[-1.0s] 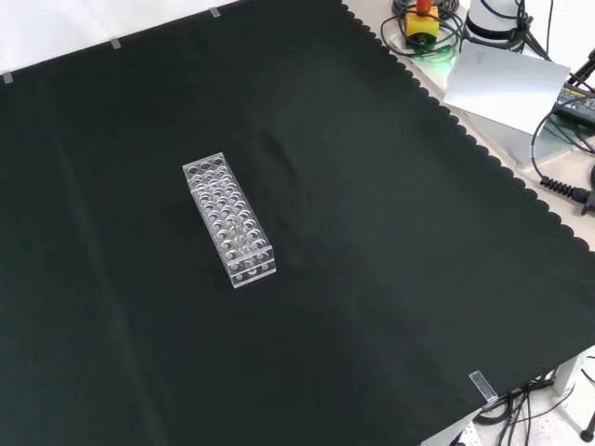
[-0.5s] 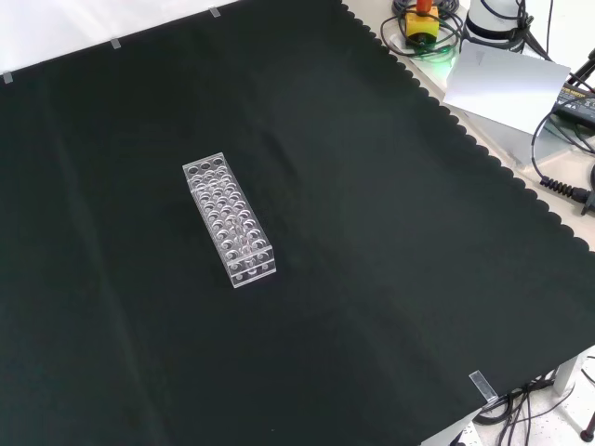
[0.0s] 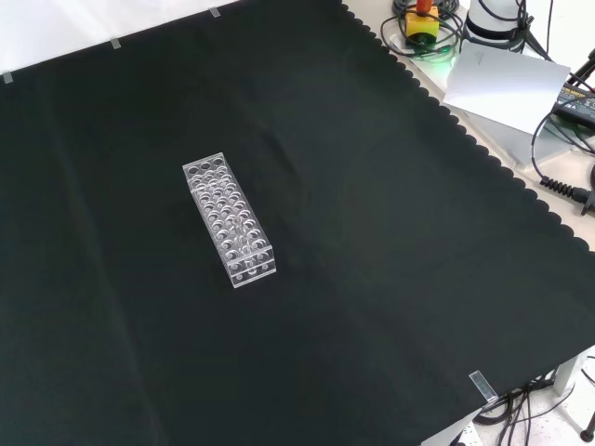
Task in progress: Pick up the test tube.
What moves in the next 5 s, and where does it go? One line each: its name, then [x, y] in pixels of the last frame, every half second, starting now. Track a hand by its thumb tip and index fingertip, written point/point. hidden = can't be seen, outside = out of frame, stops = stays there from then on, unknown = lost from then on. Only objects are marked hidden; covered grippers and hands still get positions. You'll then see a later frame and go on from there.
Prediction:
white and black five-fingered robot hand: outside outside outside [268, 97]/[197, 102] [262, 145]/[197, 159] [261, 180]/[202, 199] [262, 205]/[209, 227] [263, 217]/[215, 239] [262, 222]/[219, 242] [261, 227]/[223, 244] [256, 231]/[228, 245]

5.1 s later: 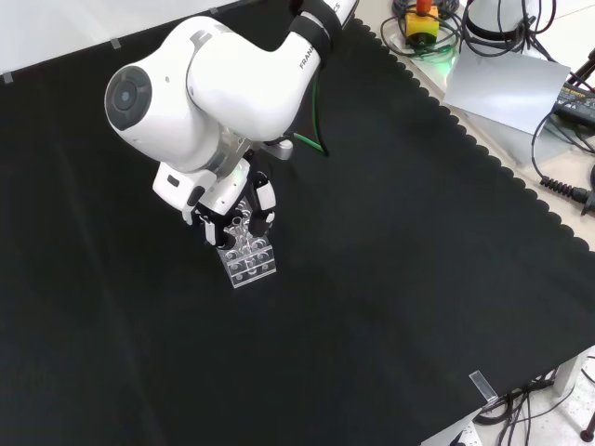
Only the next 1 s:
white and black five-fingered robot hand: [256, 232]/[229, 245] [256, 228]/[234, 239] [256, 224]/[238, 234]

